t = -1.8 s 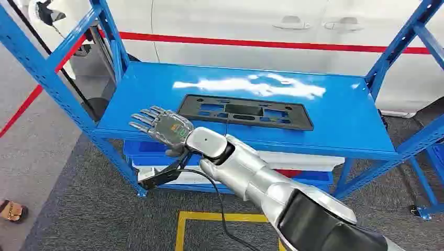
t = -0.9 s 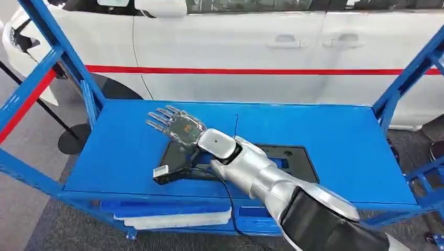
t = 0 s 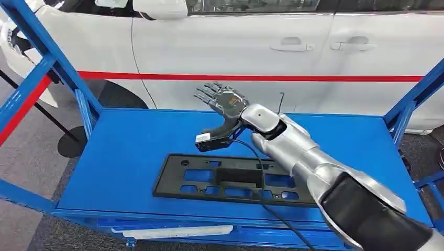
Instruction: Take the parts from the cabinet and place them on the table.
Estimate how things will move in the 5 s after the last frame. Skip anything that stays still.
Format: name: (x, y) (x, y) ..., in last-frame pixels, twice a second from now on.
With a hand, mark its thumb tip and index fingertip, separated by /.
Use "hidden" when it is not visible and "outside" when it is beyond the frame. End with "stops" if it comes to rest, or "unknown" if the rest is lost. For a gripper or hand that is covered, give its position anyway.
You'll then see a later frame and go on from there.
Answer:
black plastic license plate bracket: (239, 180) (243, 181) (244, 182) (245, 183) (240, 181) (227, 174) (222, 170) (216, 165) (211, 159) (208, 148) (205, 137)
right robot hand: (203, 132)/(194, 95) (245, 130)/(236, 94) (270, 176)/(259, 134) (290, 211)/(278, 165) (289, 208)/(277, 162) (288, 206)/(276, 161) (285, 207)/(274, 161) (285, 207)/(274, 161) (269, 207)/(257, 161) (191, 210)/(175, 164) (113, 214)/(94, 167)

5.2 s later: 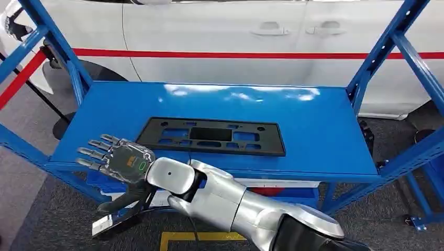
black plastic license plate bracket: (211, 137) (222, 135) (220, 135) (220, 135) (220, 135) (222, 132) (225, 129) (227, 128) stops
right robot hand: (98, 209)/(76, 161) (105, 191)/(96, 143) (163, 160)/(162, 124) (174, 155)/(172, 121) (178, 158)/(173, 121) (184, 151)/(177, 122) (190, 142)/(183, 123) (195, 137)/(186, 124) stops

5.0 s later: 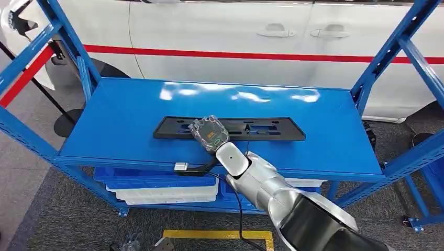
black plastic license plate bracket: (230, 129) (230, 135) (259, 109) (271, 69) (268, 59) (270, 75) (274, 93) (274, 109) (271, 123) (263, 135) (253, 165)
right robot hand: (198, 138)/(189, 126) (204, 145)/(194, 134) (239, 117)/(235, 101) (259, 76)/(260, 54) (255, 63)/(257, 40) (257, 77)/(258, 57) (262, 93)/(263, 75) (262, 110)/(263, 92) (259, 124)/(262, 107) (254, 135)/(257, 118) (247, 166)/(250, 147)

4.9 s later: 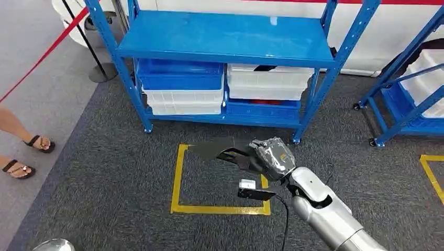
black plastic license plate bracket: (254, 162) (250, 176) (249, 185) (248, 186) (243, 186) (250, 187) (252, 189) stops
right robot hand: (248, 163)/(250, 144) (247, 176)/(249, 158) (247, 184)/(249, 166) (245, 184)/(250, 167) (241, 184)/(247, 168) (248, 184)/(254, 168) (250, 186)/(257, 170) stops

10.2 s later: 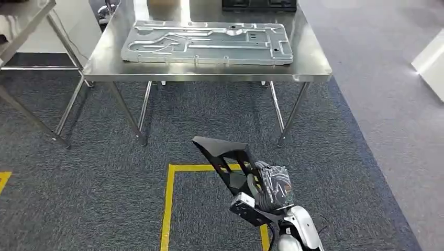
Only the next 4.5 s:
black plastic license plate bracket: (251, 184) (252, 184) (253, 184) (259, 160) (273, 67) (275, 17) (272, 20) (273, 24) stops
right robot hand: (248, 178)/(255, 163) (249, 178)/(257, 163) (250, 179)/(258, 164) (254, 157)/(259, 140) (266, 66)/(269, 50) (271, 16)/(272, 1) (269, 17)/(269, 2) (270, 20)/(267, 5) stops

